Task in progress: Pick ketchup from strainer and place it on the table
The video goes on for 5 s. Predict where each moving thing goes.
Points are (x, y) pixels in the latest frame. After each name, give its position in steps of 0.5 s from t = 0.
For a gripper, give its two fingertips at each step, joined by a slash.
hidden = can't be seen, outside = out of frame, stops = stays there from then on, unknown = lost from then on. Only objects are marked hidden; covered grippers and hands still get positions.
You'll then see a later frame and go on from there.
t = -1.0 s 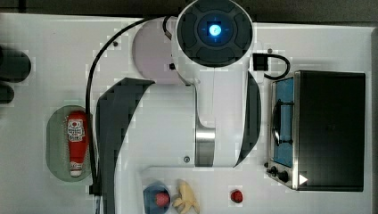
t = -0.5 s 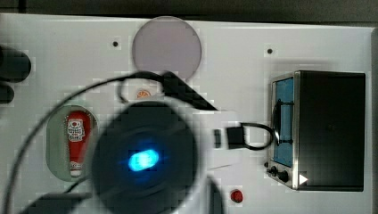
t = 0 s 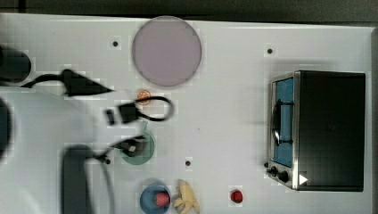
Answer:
red ketchup bottle: hidden (77, 141) (77, 141) (77, 141) (77, 141) (77, 141) (75, 139) (68, 129) (80, 121) (132, 102) hidden
gripper: (133, 139)/(96, 121) (89, 141)/(52, 132) (65, 148)/(31, 146) (79, 151)/(50, 151) (84, 151)/(56, 150) (92, 145)/(68, 144) (85, 141)/(68, 140) (81, 139)/(62, 137) (75, 127)/(53, 123) (136, 106)/(115, 102) (222, 99)/(201, 91)

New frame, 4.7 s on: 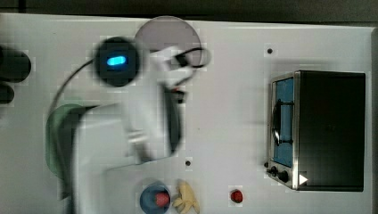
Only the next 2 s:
gripper: (176, 97)/(155, 91) (241, 109)/(222, 100) (229, 126)/(212, 118) (212, 133)/(193, 126) (218, 126)/(193, 117)

